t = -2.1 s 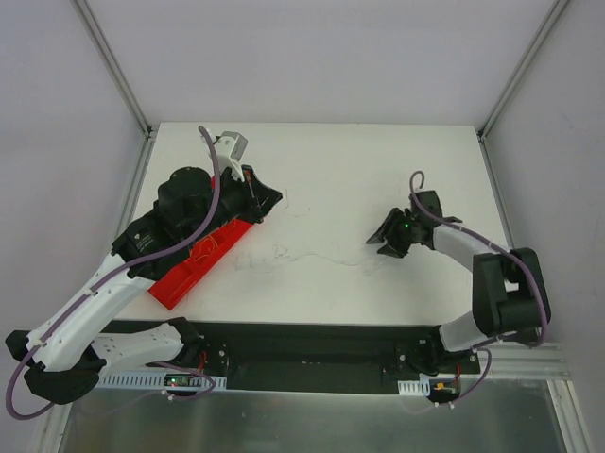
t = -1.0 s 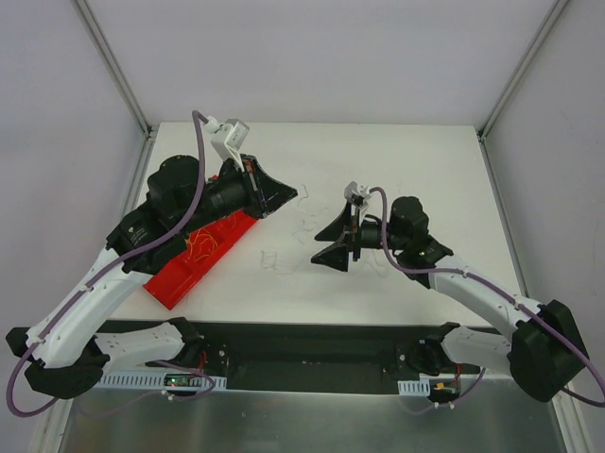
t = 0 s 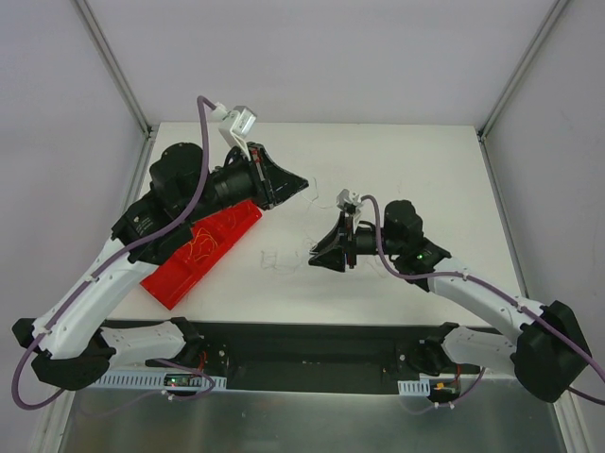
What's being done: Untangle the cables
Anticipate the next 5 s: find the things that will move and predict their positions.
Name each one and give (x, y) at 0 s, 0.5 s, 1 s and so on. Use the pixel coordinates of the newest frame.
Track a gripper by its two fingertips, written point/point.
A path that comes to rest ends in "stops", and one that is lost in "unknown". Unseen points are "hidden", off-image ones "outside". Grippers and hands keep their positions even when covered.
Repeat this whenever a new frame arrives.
white cable: (333, 229) (293, 208) (233, 213) (218, 219) (222, 234) (242, 275) (256, 303) (260, 307) (267, 314) (267, 310) (226, 289)
white cable: (285, 260) (285, 260) (290, 260) (291, 260) (286, 261) (293, 260) (307, 259) (332, 257) (340, 257) (338, 257) (333, 256)
robot's left gripper: (308, 180)/(309, 181) (253, 148)/(254, 149) (203, 150)/(205, 150) (160, 182)/(162, 182) (213, 225)/(215, 224) (228, 260)/(229, 259) (235, 270)/(237, 270) (240, 286)/(262, 281) (251, 301)/(277, 305) (268, 305)/(269, 305) (213, 261)/(214, 261)
robot's right gripper: (308, 260)/(310, 252) (313, 257)/(313, 257) (327, 266)/(327, 266) (351, 269)/(351, 269) (294, 274)/(294, 274) (247, 287)/(251, 286) (270, 281)/(274, 281) (290, 257)/(293, 257) (297, 254)/(300, 255) stops

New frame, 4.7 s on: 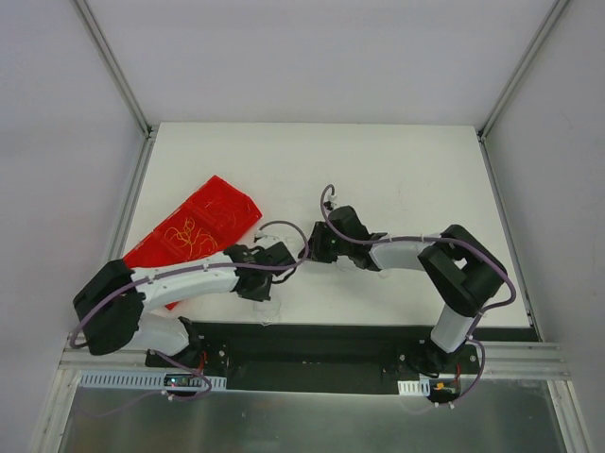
white cable: (267, 309) (191, 272) (165, 264) (171, 275) (171, 275) (171, 275) (171, 275) (168, 275) (163, 275) stops
white cable: (337, 257) (330, 255) (325, 253) (320, 251) (311, 249) (308, 250) (305, 251) (310, 252) (319, 255) (323, 256) (296, 254)
robot's left gripper: (253, 294)/(254, 294) (161, 251)/(162, 250) (147, 266)/(149, 265) (150, 256)/(176, 233) (252, 205)/(281, 204) (264, 214)/(291, 218) (269, 225)/(296, 229) (277, 240)/(303, 244) (298, 248)/(323, 253) (306, 251)/(334, 259) (303, 253)/(305, 253)
robot's right gripper: (299, 255)/(302, 256) (296, 252)/(299, 252) (300, 254)/(303, 255) (298, 254)/(301, 255) (303, 259)/(312, 258) (372, 264)/(399, 273) (359, 261)/(376, 265) (324, 249)/(345, 251) (342, 251)/(361, 259) (351, 258)/(369, 264) (367, 271)/(388, 276)

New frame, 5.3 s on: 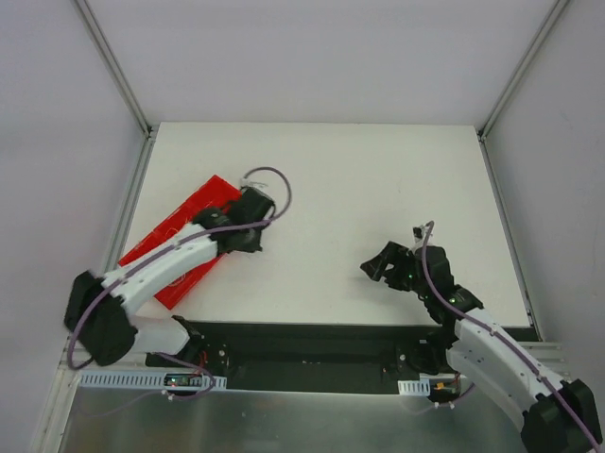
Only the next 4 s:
white cable: (250, 249) (194, 263) (168, 271) (169, 274) (170, 277) (170, 277) (170, 277) (170, 277) hidden
robot's left gripper: (249, 243)/(250, 244) (157, 252)/(159, 251) (155, 270)/(164, 261) (148, 261)/(171, 235) (166, 256)/(179, 244) (166, 256)/(172, 250) (157, 258)/(158, 257) (144, 271)/(167, 244) (231, 209)/(262, 206)
robot's right gripper: (362, 266)/(382, 273) (300, 260)/(319, 262) (304, 256)/(324, 257) (306, 256)/(325, 257) (305, 256)/(324, 257) (306, 257)/(324, 257) (306, 257)/(324, 257) (306, 257)/(324, 257) (344, 246)/(368, 245)

